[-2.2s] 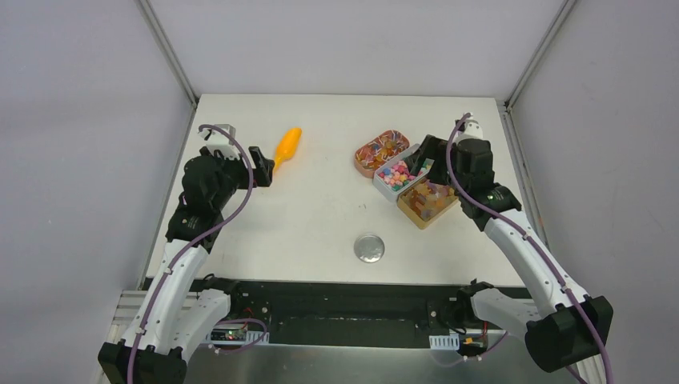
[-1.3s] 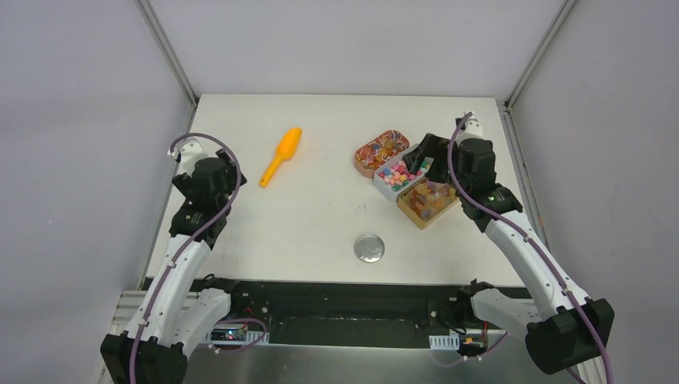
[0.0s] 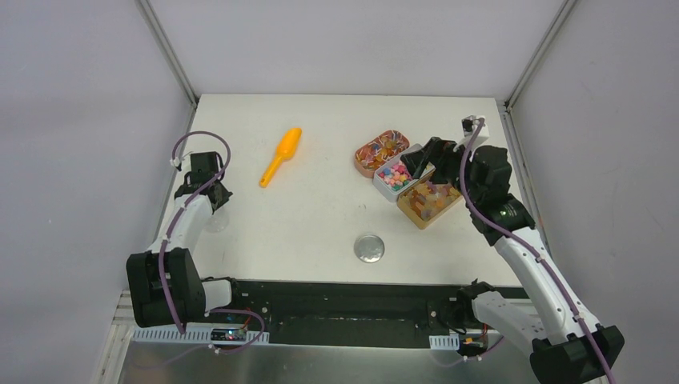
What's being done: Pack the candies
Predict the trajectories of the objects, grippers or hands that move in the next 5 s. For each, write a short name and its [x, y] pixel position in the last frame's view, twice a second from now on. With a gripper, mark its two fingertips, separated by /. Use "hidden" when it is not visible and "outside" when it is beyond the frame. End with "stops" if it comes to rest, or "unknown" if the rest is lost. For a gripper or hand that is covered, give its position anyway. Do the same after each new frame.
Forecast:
orange plastic scoop: [282, 154] [282, 154] [282, 154] [282, 154] [282, 154] [282, 154] [283, 154] [281, 153] [278, 153] [294, 139] [315, 147]
clear plastic jar: [216, 219] [263, 206] [312, 199] [317, 197] stops
robot's left gripper: [218, 200]/[219, 200] [264, 184]/[264, 184] [321, 186]/[321, 186] [323, 185]/[341, 187] [289, 150]/[319, 150] [254, 147]/[282, 147] [265, 166]/[283, 167] [270, 165]/[278, 165] [271, 164]/[276, 164] [273, 153]/[279, 154] [310, 164]/[315, 167]
robot's right gripper: [402, 156]/[429, 157] [403, 156]/[430, 157] [403, 159]/[429, 160] [405, 160]/[431, 161] [403, 164]/[429, 166] [400, 167]/[425, 166] [401, 166]/[426, 165] [401, 167]/[424, 168] [399, 167]/[421, 169] [392, 168]/[409, 174] [379, 149]/[392, 152]

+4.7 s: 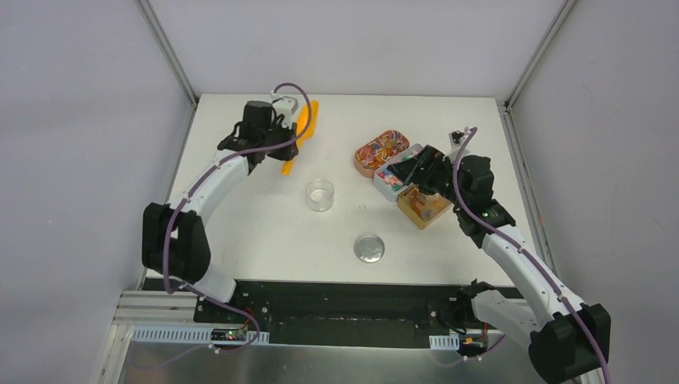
orange plastic scoop: [302, 133] [321, 154] [335, 171] [339, 171] [339, 170] [339, 170] [341, 171] [342, 171] [342, 170] [340, 167] [327, 153]
robot's left gripper: [292, 148]/[297, 150] [310, 170]/[315, 174] [316, 183]/[320, 189] [313, 181]/[317, 187] [289, 155]/[310, 181] [288, 145]/[311, 173] [307, 152]/[324, 185] [312, 156]/[325, 183] [322, 156]/[331, 178] [325, 163]/[329, 172] [313, 150]/[319, 156]
robot's right gripper: [389, 166]/[405, 173] [368, 151]/[381, 154] [357, 153]/[367, 155] [361, 158]/[361, 158] [365, 160]/[365, 160] [364, 159]/[364, 159] [364, 164]/[364, 164] [364, 164]/[364, 164] [364, 165]/[364, 165] [365, 163]/[364, 164] [382, 154]/[378, 171]

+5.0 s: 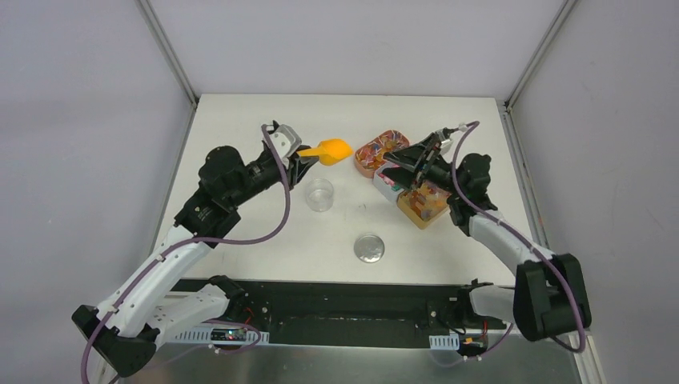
orange plastic scoop: [326, 152] [328, 140] [335, 134] [346, 140] [349, 143] [353, 146] [357, 147] stops
robot's left gripper: [312, 148]/[318, 154] [322, 131]/[328, 136] [331, 124]/[336, 128] [342, 131]/[346, 135] [348, 133]/[352, 137] [349, 134]/[353, 138] [354, 135]/[358, 139] [356, 135]/[360, 139] [355, 137]/[359, 141] [353, 142]/[357, 146] [354, 144]/[357, 148]
robot's right gripper: [383, 154]/[382, 170] [398, 160]/[414, 167] [399, 172]/[420, 179] [403, 175]/[425, 183] [401, 140]/[423, 147] [411, 121]/[424, 123] [406, 125]/[415, 125] [407, 140]/[412, 140] stops

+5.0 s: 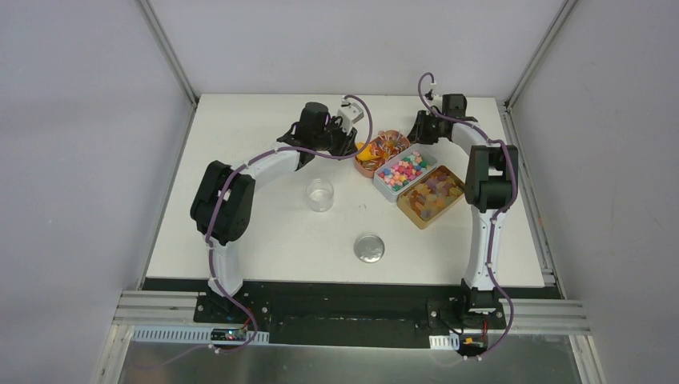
robot's left gripper: [354, 144]/[357, 148] [352, 146]/[356, 150] [351, 145]/[354, 150] [348, 146]/[351, 151] [347, 146]/[351, 151] [348, 147]/[351, 151] [350, 148]/[353, 152] [352, 151]/[355, 155] [351, 153]/[354, 157] stops

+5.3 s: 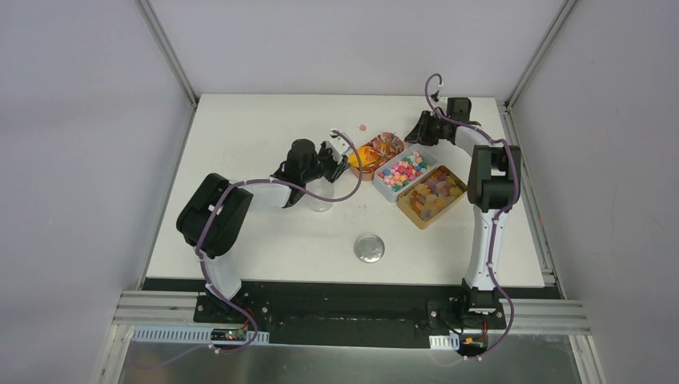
orange plastic scoop: [354, 160] [352, 160] [350, 158] [348, 154] [345, 148] [336, 138] [323, 144] [303, 166] [299, 183] [297, 186] [298, 178]
robot's left gripper: [346, 157]/[350, 162] [343, 157]/[347, 161] [342, 157]/[346, 161] [339, 152]/[343, 157] [332, 150]/[337, 155] [317, 140]/[322, 145] [303, 152]/[309, 157] [290, 169]/[296, 173] [286, 184]/[292, 188] [287, 187]/[292, 191] [287, 176]/[293, 179]
robot's right gripper: [406, 140]/[409, 141] [406, 140]/[409, 141] [406, 140]/[409, 141] [406, 140]/[409, 141] [407, 138]/[412, 140] [404, 134]/[421, 141] [406, 134]/[425, 140] stops

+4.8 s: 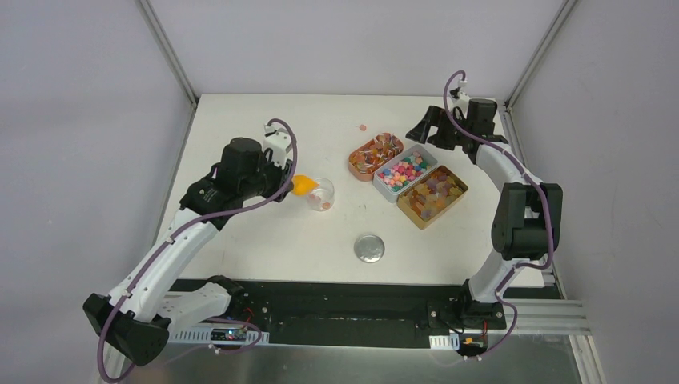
orange plastic scoop: [296, 184] [303, 166] [326, 154] [341, 150] [348, 152] [354, 150] [354, 153] [355, 155] stops
robot's left gripper: [286, 180]/[292, 184] [295, 162]/[301, 166] [321, 146]/[326, 151] [336, 142]/[340, 146] [342, 145]/[345, 150] [347, 144]/[350, 149] [347, 147]/[350, 152] [346, 150]/[349, 155] [345, 155]/[348, 159] [339, 165]/[343, 170] [339, 164]/[343, 168]
robot's right gripper: [407, 135]/[427, 140] [410, 127]/[429, 133] [408, 119]/[415, 121] [406, 129]/[411, 130] [404, 135]/[409, 136] [398, 144]/[402, 144] stops

